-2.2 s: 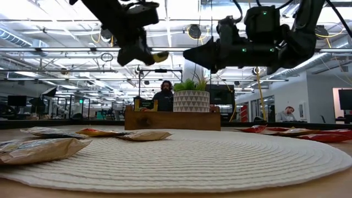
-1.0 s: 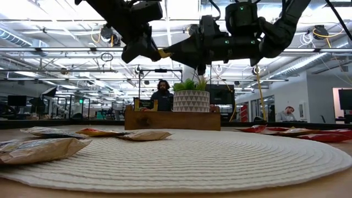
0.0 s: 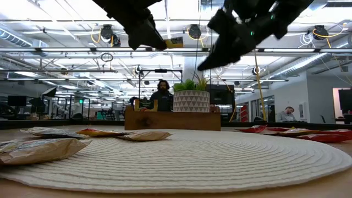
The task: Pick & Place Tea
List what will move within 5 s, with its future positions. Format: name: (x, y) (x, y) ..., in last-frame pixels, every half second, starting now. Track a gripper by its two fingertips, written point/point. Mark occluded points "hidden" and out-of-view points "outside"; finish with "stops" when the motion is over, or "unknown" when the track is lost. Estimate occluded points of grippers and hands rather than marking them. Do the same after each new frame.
yellow and red tea packet: (171, 43) (172, 43) (172, 44) (172, 44) (173, 46) (173, 48) (172, 47) (172, 46) (173, 46) (174, 46) (176, 52)
robot's right gripper: (197, 70)/(197, 70) (183, 60)/(184, 61) (178, 38)/(178, 48) (171, 42)/(171, 48) (171, 45)/(171, 45) (190, 68)/(190, 68) (187, 57)/(187, 58) (182, 37)/(181, 44) (175, 43)/(175, 48) (175, 45)/(175, 45) (177, 52)/(177, 52)

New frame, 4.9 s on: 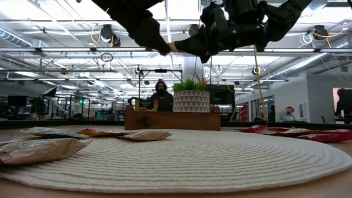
yellow and red tea packet: (175, 48) (182, 65) (189, 58) (189, 54) (184, 56) (182, 57) (182, 57) (180, 56) (176, 55) (166, 62) (151, 75)
robot's left gripper: (167, 46)/(171, 50) (168, 44)/(174, 49) (182, 48)/(185, 34) (189, 34)/(187, 13) (194, 59)/(194, 42) (198, 56)/(197, 39) (199, 50)/(198, 43) (199, 43)/(199, 42) (197, 40)/(197, 39) (172, 47)/(172, 47) (147, 56)/(147, 56)
robot's right gripper: (176, 48)/(176, 48) (190, 69)/(190, 69) (200, 62)/(200, 62) (200, 64)/(200, 64) (193, 62)/(193, 62) (192, 64)/(192, 64) (192, 64)/(192, 64) (191, 63)/(191, 63) (200, 77)/(198, 77) (206, 81)/(204, 80) (194, 65)/(194, 65)

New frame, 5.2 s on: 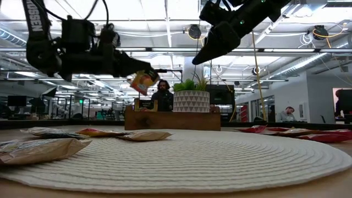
yellow and red tea packet: (145, 81) (150, 99) (151, 103) (150, 105) (148, 108) (147, 111) stops
robot's left gripper: (152, 66)/(152, 66) (159, 81)/(159, 81) (159, 85)/(159, 85) (159, 88)/(159, 87) (166, 75)/(166, 74) (158, 85)/(158, 85) (157, 110)/(157, 110) (146, 112)/(146, 112) (149, 110)/(149, 110) (144, 112)/(144, 113) (156, 94)/(156, 94)
robot's right gripper: (192, 63)/(192, 63) (193, 66)/(193, 66) (196, 71)/(196, 70) (197, 71)/(196, 71) (198, 72)/(197, 70) (199, 69)/(200, 67) stops

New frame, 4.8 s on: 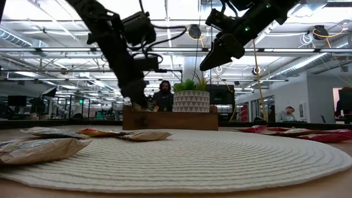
yellow and red tea packet: (103, 133) (103, 133) (103, 133) (104, 133) (104, 133) (106, 133) (107, 130) (134, 83) (142, 94) (143, 103) (144, 108)
large brown tea packet: (40, 151) (40, 151) (40, 151) (41, 150) (42, 150) (43, 150) (52, 149) stops
brown tea packet: (145, 136) (145, 136) (145, 136) (146, 136) (148, 136) (148, 135) (151, 135) stops
shiny printed tea packet: (53, 133) (53, 133) (53, 133) (57, 131) (61, 129) (63, 128) (59, 132) stops
round white woven placemat: (173, 160) (173, 160) (173, 160) (174, 159) (176, 159) (176, 158) (183, 156) stops
robot's left gripper: (149, 106)/(149, 106) (151, 98)/(151, 98) (115, 104)/(104, 104) (112, 116)/(92, 126) (114, 129)/(94, 141) (106, 138)/(91, 146) (102, 138)/(100, 139) (135, 80)/(134, 81) (139, 102)/(138, 103) (148, 112)/(148, 112) (149, 110)/(148, 114)
robot's right gripper: (200, 70)/(200, 68) (204, 79)/(203, 76) (202, 76)/(200, 75) (199, 72)/(198, 71) (199, 72)/(198, 71) (200, 71)/(198, 71) (200, 70)/(198, 70) (199, 70)/(197, 70) (200, 71)/(198, 70) (202, 73)/(199, 72) (202, 74)/(200, 73)

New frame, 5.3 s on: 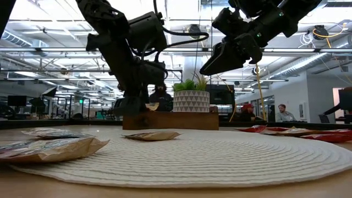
robot's left gripper: (149, 104)/(148, 112) (151, 96)/(148, 107) (148, 61)/(148, 62) (148, 90)/(148, 90) (143, 107)/(143, 107) (144, 108)/(144, 108) (144, 126)/(144, 126) (143, 121)/(143, 121) (146, 117)/(146, 117) (147, 115)/(147, 116) (152, 86)/(152, 87)
robot's right gripper: (202, 74)/(200, 73) (202, 74)/(200, 73) (203, 75)/(200, 74) (202, 75)/(200, 74) (203, 77)/(201, 76) (203, 77)/(201, 76) (203, 77)/(201, 76) (206, 83)/(204, 81) stops

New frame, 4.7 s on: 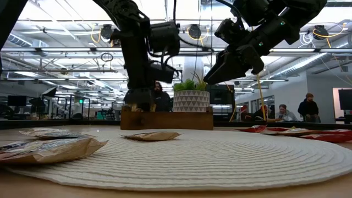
yellow and red tea packet: (293, 132) (293, 132) (293, 132) (293, 132) (293, 132) (293, 132) (293, 132) (279, 127) (230, 84) (200, 60) (190, 54)
robot's left gripper: (150, 113)/(150, 113) (158, 61)/(158, 61) (137, 32)/(137, 30) (133, 45)/(132, 43) (132, 46)/(132, 44) (133, 42)/(133, 40) (133, 42)/(133, 40) (133, 42)/(133, 40) (134, 39)/(134, 37) (146, 40)/(147, 34) (171, 52)/(175, 44)
robot's right gripper: (206, 83)/(204, 81) (209, 75)/(206, 74) (255, 67)/(248, 75) (280, 95)/(283, 102) (286, 118)/(294, 127) (285, 123)/(292, 133) (289, 126)/(293, 132) (273, 120)/(273, 120) (234, 75)/(234, 75) (210, 49)/(210, 49) (193, 57)/(193, 57)

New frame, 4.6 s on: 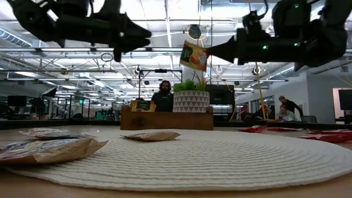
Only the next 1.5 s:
yellow and red tea packet: (194, 56) (188, 54) (183, 52) (179, 51)
robot's left gripper: (153, 41)/(154, 34) (172, 50)/(175, 43) (172, 51)/(175, 45) (172, 50)/(174, 46)
robot's right gripper: (206, 51)/(206, 51) (193, 54)/(193, 54) (193, 48)/(193, 48) (192, 47)/(192, 47)

